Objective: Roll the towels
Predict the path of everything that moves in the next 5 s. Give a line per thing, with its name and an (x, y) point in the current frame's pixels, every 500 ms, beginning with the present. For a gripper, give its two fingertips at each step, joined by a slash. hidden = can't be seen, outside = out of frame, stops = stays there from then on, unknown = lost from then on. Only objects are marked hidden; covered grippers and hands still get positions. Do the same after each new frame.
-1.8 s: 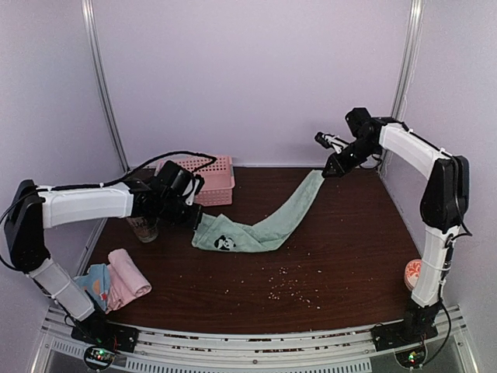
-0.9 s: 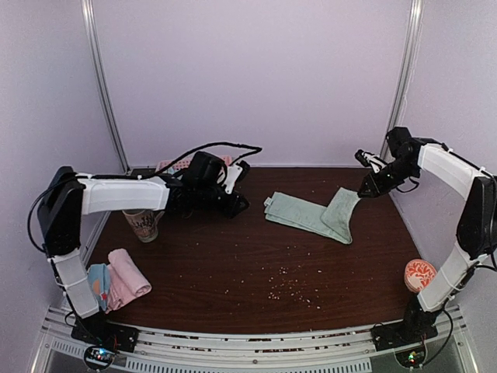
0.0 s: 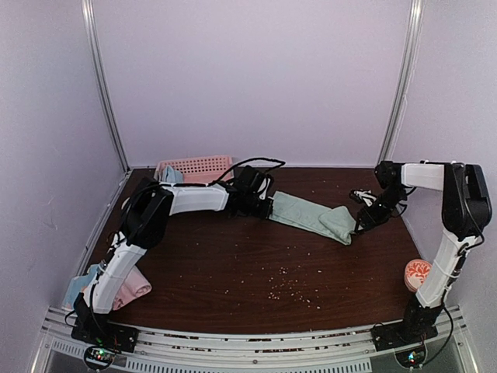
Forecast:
green panda towel: (314, 218) (314, 217) (293, 218) (279, 220) (274, 221) (275, 221) (277, 219) (283, 225) (290, 233) (297, 241) (294, 261)
robot's left gripper: (269, 212)/(272, 212) (271, 204)/(271, 204) (263, 183)/(263, 183) (241, 227)/(241, 227) (234, 226)/(238, 227) (228, 223)/(233, 225) (235, 222)/(235, 222) (212, 148)/(212, 148) (198, 187)/(198, 187) (204, 194)/(204, 194) (207, 197)/(215, 199)
robot's right gripper: (356, 231)/(364, 228) (356, 228)/(365, 224) (348, 221)/(357, 218) (319, 213)/(325, 210) (318, 215)/(320, 215) (321, 205)/(322, 205) (323, 199)/(323, 199) (358, 139)/(358, 139) (375, 181)/(375, 181) (382, 182)/(382, 182) (363, 184)/(375, 182)

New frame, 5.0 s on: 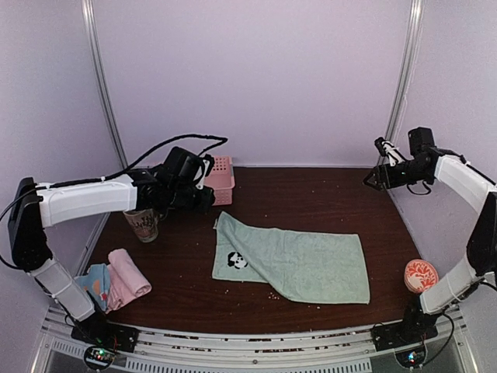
green panda towel: (294, 263) (294, 263) (294, 263) (287, 260) (286, 261) (286, 261) (286, 261) (283, 260) stops
robot's left gripper: (206, 199)/(213, 201) (218, 248)/(219, 248) (224, 263)/(224, 263) (211, 278)/(211, 278) (204, 277)/(204, 277) (212, 220)/(212, 220) (220, 232)/(220, 232) (210, 230)/(210, 230) (208, 217)/(208, 217) (214, 276)/(214, 276) (207, 294)/(207, 294)
robot's right gripper: (364, 182)/(378, 178) (357, 232)/(368, 221) (353, 246)/(355, 245) (352, 236)/(354, 235) (348, 224)/(353, 221) (353, 211)/(358, 205) (356, 269)/(357, 265) (360, 277)/(360, 274) (362, 274)/(362, 271) (361, 280)/(362, 277) (364, 287)/(364, 285)

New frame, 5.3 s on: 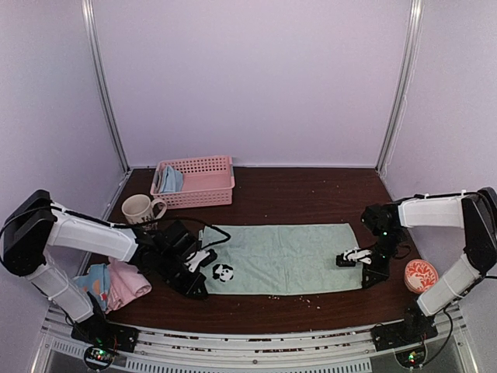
robot's left gripper: (206, 297)/(206, 297) (210, 280)/(210, 280) (204, 289)/(204, 289) (198, 298)/(198, 298) (201, 258)/(212, 264) (190, 199)/(217, 212) (181, 154)/(210, 159) (198, 198)/(208, 200) (203, 208)/(213, 209) (204, 212)/(214, 213) (203, 215)/(213, 216)
robot's right gripper: (365, 287)/(365, 285) (366, 287)/(366, 285) (366, 287)/(366, 285) (366, 288)/(366, 286) (351, 252)/(351, 245) (336, 224)/(350, 205) (359, 157)/(381, 146) (354, 207)/(361, 204) (345, 226)/(350, 225) (341, 230)/(345, 227) (339, 229)/(343, 227)

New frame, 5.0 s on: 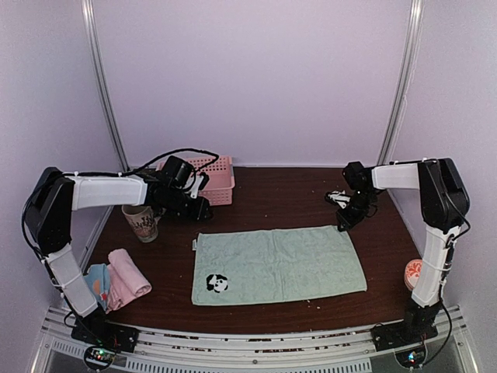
green panda towel: (277, 266) (277, 266) (277, 266) (278, 265) (282, 261) (283, 260) (283, 260) (282, 251) (281, 247) (278, 246) (276, 246)
robot's left gripper: (203, 215)/(213, 216) (203, 215)/(212, 217) (202, 217)/(212, 218) (199, 222)/(209, 224) (198, 223)/(208, 225) (201, 235)/(210, 236) (206, 234)/(210, 234) (206, 227)/(206, 227) (202, 212)/(202, 212) (200, 204)/(200, 204) (197, 217)/(197, 217)
robot's right gripper: (339, 229)/(343, 227) (339, 227)/(344, 224) (340, 227)/(345, 223) (343, 224)/(343, 224) (347, 215)/(347, 215) (347, 216)/(347, 216) (346, 216)/(346, 216) (347, 217)/(347, 217) (348, 203)/(348, 203) (349, 203)/(349, 203) (353, 214)/(353, 214)

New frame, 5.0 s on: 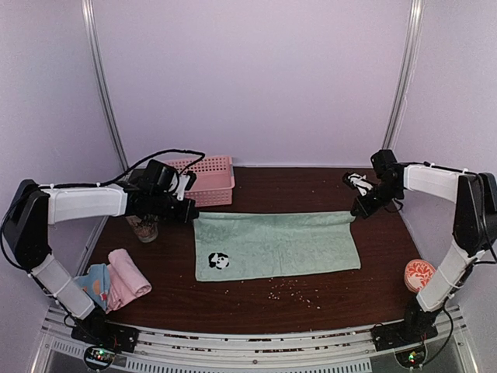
green panda towel: (276, 246) (277, 254) (277, 257) (277, 258) (277, 259) (278, 260) (278, 261) (281, 263) stops
robot's left gripper: (197, 215)/(197, 215) (196, 235)/(196, 235) (197, 249)/(197, 249) (198, 259)/(198, 259) (197, 258)/(197, 258) (197, 255)/(197, 255) (196, 257)/(196, 257) (192, 271)/(196, 272) (205, 242)/(205, 242) (218, 240)/(218, 240) (211, 235)/(211, 235)
robot's right gripper: (353, 212)/(353, 212) (358, 232)/(358, 232) (359, 243)/(359, 243) (358, 252)/(358, 252) (359, 253)/(359, 253) (362, 251)/(362, 251) (363, 249)/(363, 249) (366, 268)/(367, 264) (362, 246)/(366, 239) (354, 245)/(358, 242) (354, 245)/(358, 242)

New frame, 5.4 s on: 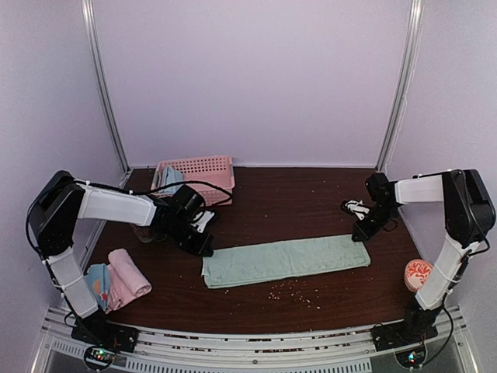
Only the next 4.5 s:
green panda towel: (285, 260) (284, 259) (284, 258) (284, 256) (284, 250) stops
robot's left gripper: (211, 253)/(211, 253) (205, 248)/(205, 248) (210, 249)/(210, 249) (210, 249)/(210, 249) (211, 245)/(211, 245) (217, 213)/(222, 215) (213, 201)/(233, 213) (218, 196)/(241, 212) (198, 171)/(227, 182) (222, 198)/(240, 207)
robot's right gripper: (354, 239)/(358, 236) (354, 238)/(358, 235) (353, 228)/(357, 225) (355, 236)/(359, 233) (351, 224)/(356, 221) (350, 198)/(370, 185) (365, 199)/(387, 187) (357, 235)/(368, 231) (355, 240)/(363, 237) (356, 240)/(362, 237)

